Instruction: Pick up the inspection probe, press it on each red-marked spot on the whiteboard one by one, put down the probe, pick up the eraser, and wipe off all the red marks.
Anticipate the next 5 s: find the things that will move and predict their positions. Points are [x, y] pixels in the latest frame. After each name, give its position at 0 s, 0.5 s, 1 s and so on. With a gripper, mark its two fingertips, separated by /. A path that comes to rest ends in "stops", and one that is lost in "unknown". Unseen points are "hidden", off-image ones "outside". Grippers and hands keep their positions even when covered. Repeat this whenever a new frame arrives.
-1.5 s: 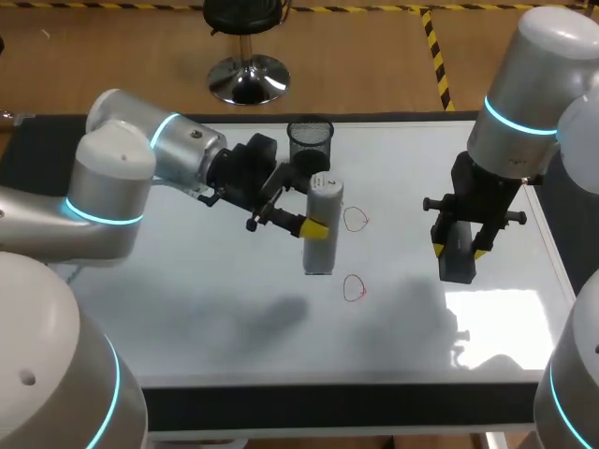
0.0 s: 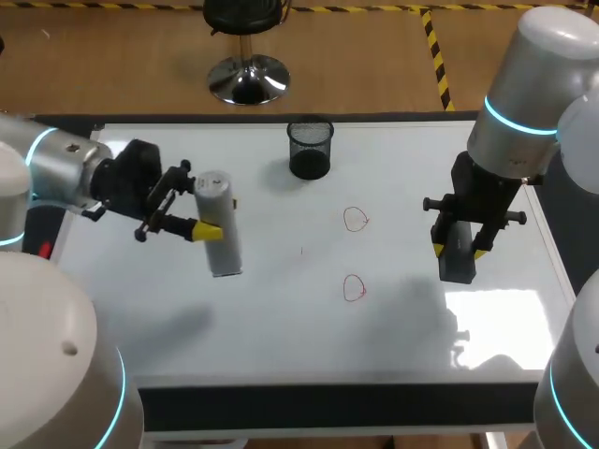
gray cylindrical inspection probe: [219, 224] [207, 225] [195, 225] [187, 225] stops
black whiteboard eraser: [458, 253] [458, 253] [458, 253] [450, 256] [425, 268] [393, 278] [363, 282] [335, 287] [319, 292] [325, 294] [341, 289]
robot's left gripper: [238, 203]/[225, 228] [211, 204]/[198, 230] [205, 205]/[191, 231] stops
robot's right gripper: [439, 256]/[465, 260] [439, 256]/[465, 260] [439, 256]/[465, 260] [435, 258]/[462, 262] [409, 269]/[436, 274] [377, 281]/[405, 283] [345, 283]/[372, 284] [315, 289]/[342, 288] [302, 297]/[328, 296] [308, 301]/[333, 299] [325, 294]/[351, 295]

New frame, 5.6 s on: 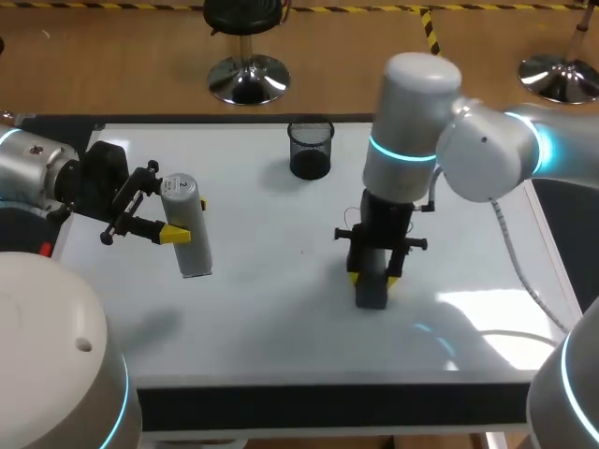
black whiteboard eraser: [372, 279] [381, 280] [390, 281] [365, 283] [358, 284] [382, 282] [418, 277] [453, 266] [474, 257] [479, 254] [479, 254]
robot's right gripper: [357, 286]/[382, 289] [386, 286]/[411, 289] [375, 284]/[401, 286] [348, 286]/[374, 287] [341, 291]/[367, 291] [367, 288]/[393, 289] [403, 284]/[429, 286] [438, 272]/[464, 273] [458, 260]/[484, 263] stops

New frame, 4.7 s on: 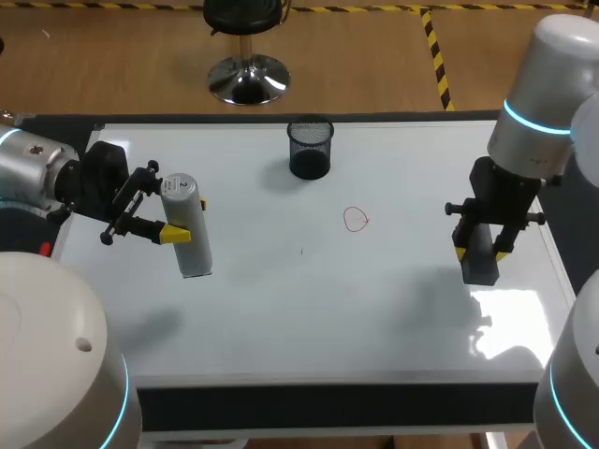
gray cylindrical inspection probe: [187, 225] [190, 223] [209, 208] [236, 191] [264, 180] [290, 173] [314, 172] [333, 173] [349, 174] [354, 174] [358, 174]
robot's left gripper: [204, 205]/[191, 231] [205, 202]/[192, 227] [226, 191]/[214, 214] [252, 171]/[241, 192] [278, 158]/[267, 178] [307, 156]/[297, 175] [335, 157]/[325, 175] [355, 157]/[347, 175] [366, 155]/[358, 173] [371, 159]/[364, 177] [374, 154]/[367, 172]

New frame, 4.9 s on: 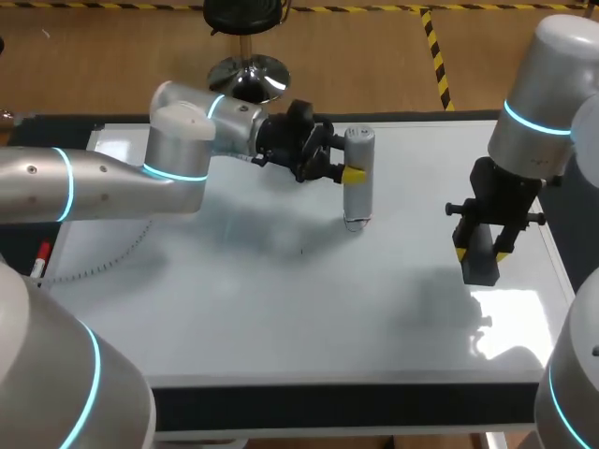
robot's left gripper: [374, 155]/[367, 172] [373, 155]/[366, 172] [369, 159]/[362, 176] [371, 163]/[365, 181] [370, 166]/[364, 184] stops

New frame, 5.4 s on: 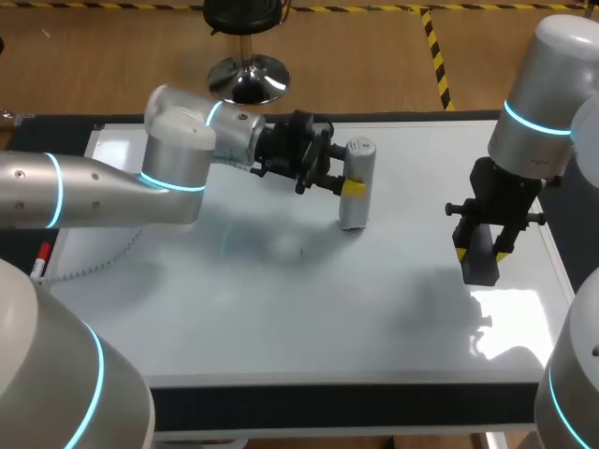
gray cylindrical inspection probe: [358, 183] [353, 170] [344, 161] [328, 154] [305, 153] [279, 155] [252, 156] [225, 158] [209, 156] stops
robot's left gripper: [373, 166]/[366, 185] [367, 150]/[360, 170] [361, 147]/[353, 167] [345, 131]/[335, 151] [320, 133]/[310, 153] [291, 137]/[282, 157] [261, 136]/[252, 157] [237, 138]/[229, 160] [223, 136]/[214, 158] stops

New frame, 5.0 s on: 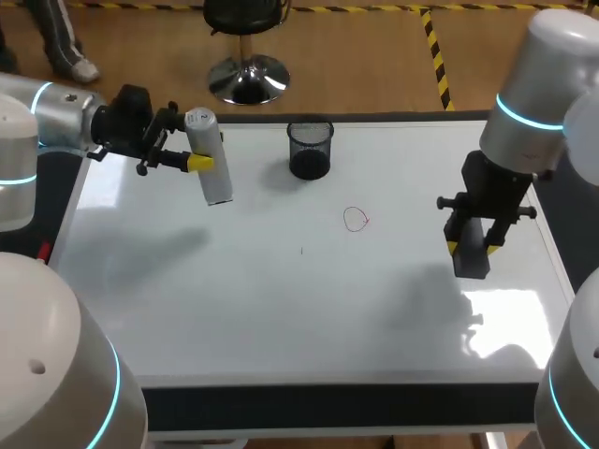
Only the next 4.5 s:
black whiteboard eraser: [471, 248] [442, 240] [414, 232] [382, 228] [350, 224] [328, 219] [319, 213] [316, 212] [331, 210] [346, 208]
robot's right gripper: [452, 254]/[478, 256] [430, 244]/[456, 248] [399, 238]/[424, 240] [367, 236]/[391, 236] [331, 232]/[356, 231] [313, 226]/[338, 225] [305, 221]/[329, 220] [301, 221]/[324, 221] [310, 219]/[333, 219] [330, 217]/[353, 219]

